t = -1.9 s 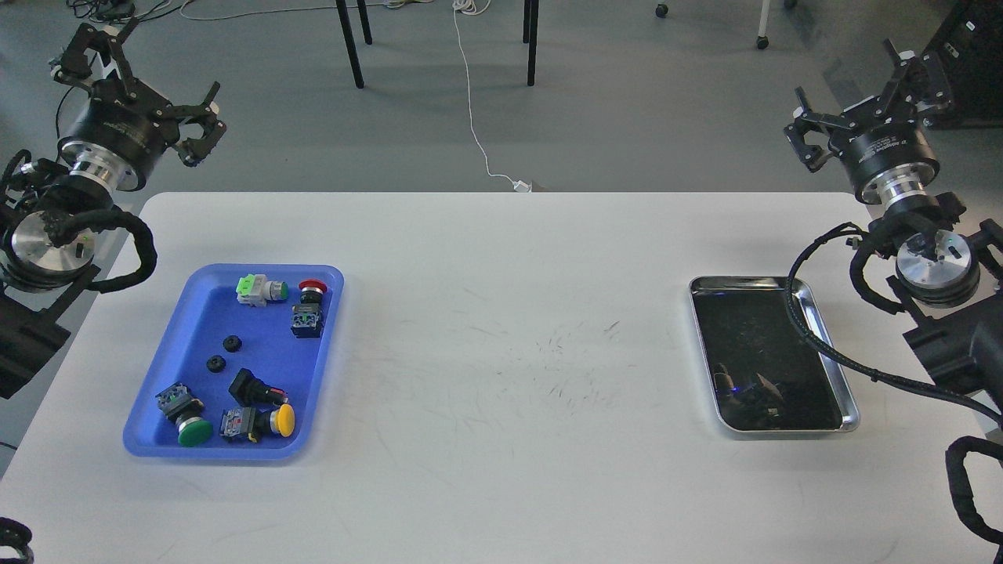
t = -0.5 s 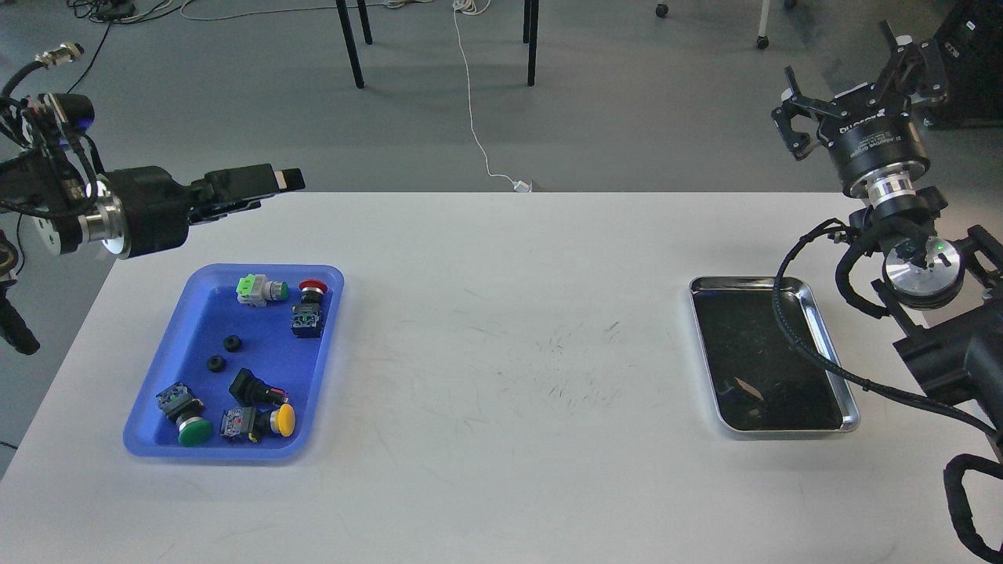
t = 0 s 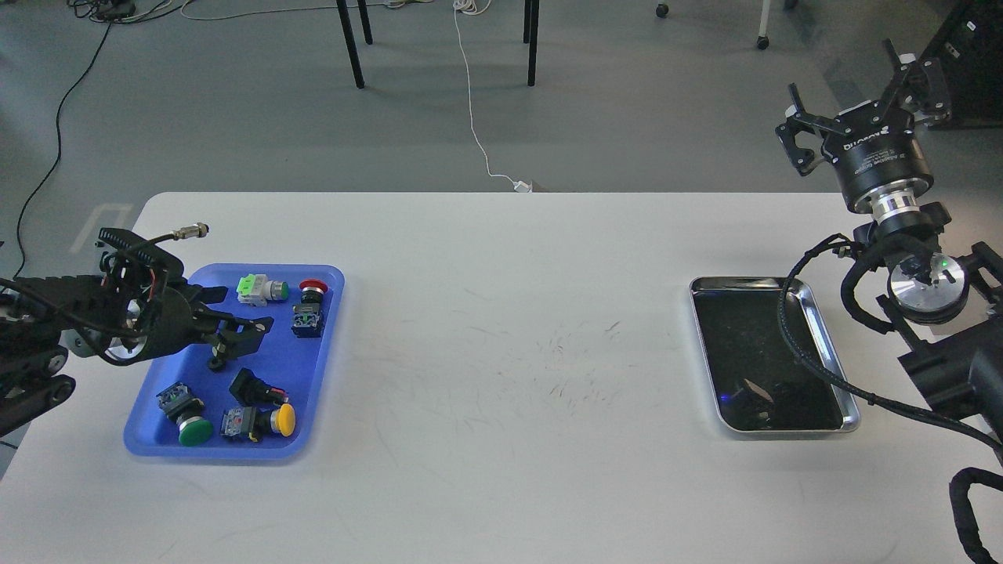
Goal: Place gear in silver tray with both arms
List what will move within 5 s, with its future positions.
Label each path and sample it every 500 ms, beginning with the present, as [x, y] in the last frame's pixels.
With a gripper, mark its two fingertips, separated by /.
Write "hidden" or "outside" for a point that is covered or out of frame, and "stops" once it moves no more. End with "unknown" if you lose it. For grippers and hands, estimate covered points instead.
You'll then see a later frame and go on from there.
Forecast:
small black gear: hidden hidden [237, 345] [292, 277] [359, 216] [536, 324] [581, 364] [585, 367] [585, 367] [585, 367] hidden
robot's left gripper: [268, 319]/[229, 296] [258, 338]/[232, 324] [243, 350]/[228, 342] [247, 333]/[240, 329] [346, 209]/[339, 205] [566, 329]/[560, 322] [594, 380]/[577, 356] [608, 320]/[571, 301] [429, 25]/[432, 84] [195, 13]/[258, 74] [185, 26]/[251, 87]
robot's right gripper: [883, 43]/[796, 83] [896, 40]/[807, 78] [906, 38]/[815, 74] [909, 37]/[818, 73] [940, 13]/[843, 54] outside outside outside outside [553, 83]/[596, 119] [537, 326]/[575, 301]

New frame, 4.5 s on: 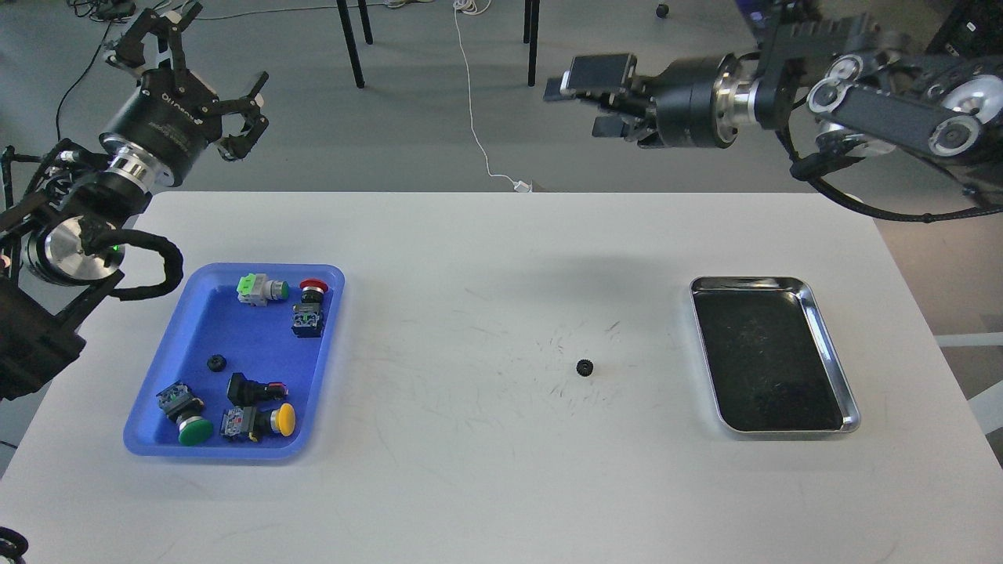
small black gear: [585, 367] hidden hidden hidden hidden hidden hidden [766, 381] stops
robot's left gripper: [194, 14]/[257, 75] [185, 26]/[251, 87] [186, 26]/[252, 87] [184, 26]/[250, 87] [153, 18]/[222, 82] [155, 19]/[224, 83] [158, 17]/[226, 82] [248, 9]/[267, 80] [368, 216]/[326, 215] [283, 329]/[251, 305] [244, 357]/[214, 336]
robot's right gripper: [549, 95]/[594, 128] [536, 329]/[574, 304] [563, 374]/[586, 348] [581, 371]/[585, 365] [644, 285]/[649, 279] [754, 368]/[762, 360] [747, 373]/[782, 342] [678, 119]/[719, 137] [794, 11]/[751, 83] [883, 125]/[802, 168] [893, 116]/[808, 157]

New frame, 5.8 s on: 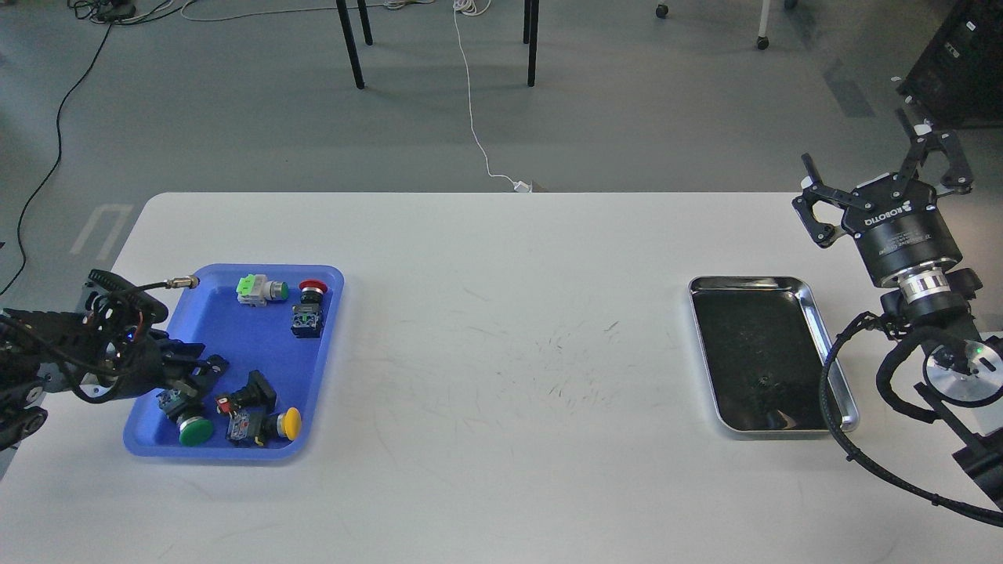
small black gear: [215, 363] [221, 341] [337, 328] [508, 323] [541, 355] [549, 363] [549, 363] [549, 363] hidden [549, 363] hidden
robot's left gripper: [217, 369]/[203, 360] [216, 361]/[208, 355] [317, 280]/[309, 274] [516, 326]/[508, 317] [562, 364]/[527, 331] [457, 171]/[422, 207] [245, 34]/[295, 102] [240, 43]/[299, 104] [249, 50]/[306, 111] [243, 45]/[302, 106] [241, 45]/[299, 106]
robot's right gripper: [897, 112]/[811, 153] [903, 106]/[815, 147] [916, 80]/[823, 125] [927, 53]/[829, 105] [924, 46]/[828, 101] outside/[782, 58] [573, 155]/[610, 188] [523, 338]/[563, 304] [544, 373]/[572, 344] [549, 372]/[571, 351] [536, 362]/[557, 342]

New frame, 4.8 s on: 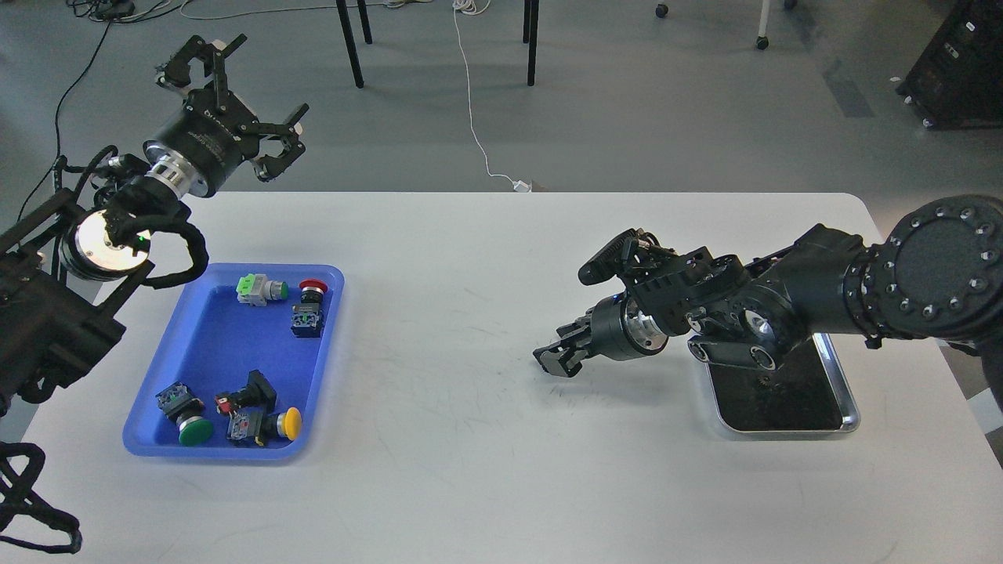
robot's left gripper: [241, 45]/[300, 106] [236, 45]/[295, 106] [230, 43]/[290, 104] [227, 43]/[287, 104] [216, 40]/[276, 102] [211, 39]/[272, 101] [212, 39]/[272, 101] [211, 39]/[272, 101] [211, 30]/[271, 94] [252, 29]/[307, 94] [282, 35]/[339, 94]
robot's right gripper: [541, 360]/[562, 340] [525, 368]/[545, 348] [534, 372]/[549, 358] [550, 369]/[555, 364] [545, 302]/[550, 296] [712, 310]/[716, 303] [742, 340]/[748, 332] [737, 352]/[756, 326] [693, 209]/[740, 183] outside outside/[786, 35]

